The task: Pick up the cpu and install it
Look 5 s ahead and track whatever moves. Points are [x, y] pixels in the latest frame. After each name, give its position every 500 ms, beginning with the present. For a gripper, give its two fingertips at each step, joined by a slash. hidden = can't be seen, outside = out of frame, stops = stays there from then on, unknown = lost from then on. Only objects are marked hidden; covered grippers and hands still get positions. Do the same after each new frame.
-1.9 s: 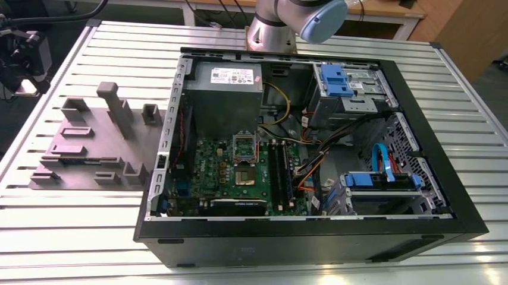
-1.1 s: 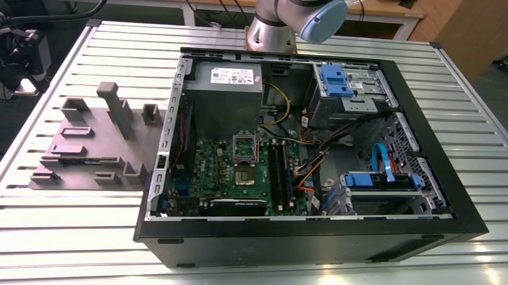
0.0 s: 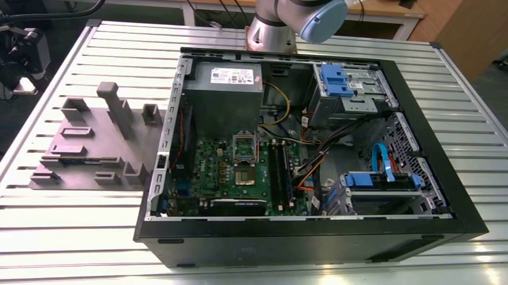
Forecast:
silver square CPU: [24, 85] [23, 85] [23, 84] [23, 83] [22, 83] [22, 82] [21, 82] [20, 81] [19, 80] [18, 79] [16, 76]
gripper: [43, 91]/[18, 91] [42, 90]/[17, 90] [42, 90]/[17, 89] [41, 89]/[16, 89] [41, 89]/[16, 88] [40, 88]/[15, 87] [40, 88]/[15, 87] [40, 87]/[14, 86] [39, 86]/[14, 85] [37, 85]/[12, 84] [36, 82]/[10, 81]

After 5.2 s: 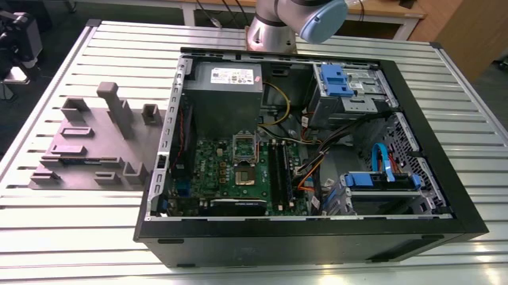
silver square CPU: [15, 75] [13, 73] [11, 71] [10, 68] [7, 65] [5, 62] [4, 60] [4, 59] [7, 59] stops
gripper: [35, 81]/[9, 80] [33, 79]/[7, 78] [32, 77]/[6, 77] [30, 75]/[4, 74] [27, 72]/[1, 71] [25, 68]/outside [23, 66]/outside [23, 65]/outside [26, 66]/outside stops

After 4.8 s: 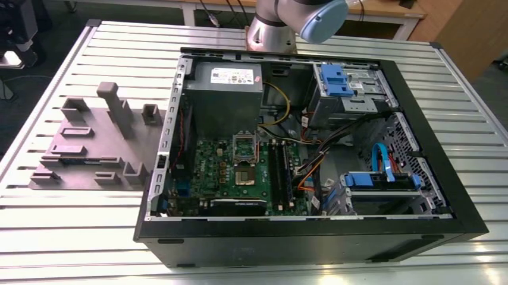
silver square CPU: [9, 59] [10, 59] [11, 59] [12, 59] [12, 59] [13, 59] [14, 59] [15, 60] [19, 60] [24, 60] [25, 60]
gripper: [30, 66]/[2, 65] [30, 66]/[3, 65] [31, 66]/[3, 65] [31, 66]/[4, 65] [32, 66]/[5, 65] [33, 66]/[6, 65] [34, 66]/[6, 65] [35, 66]/[7, 65] [35, 66]/[8, 65] [43, 66]/[15, 65] [44, 66]/[17, 65]

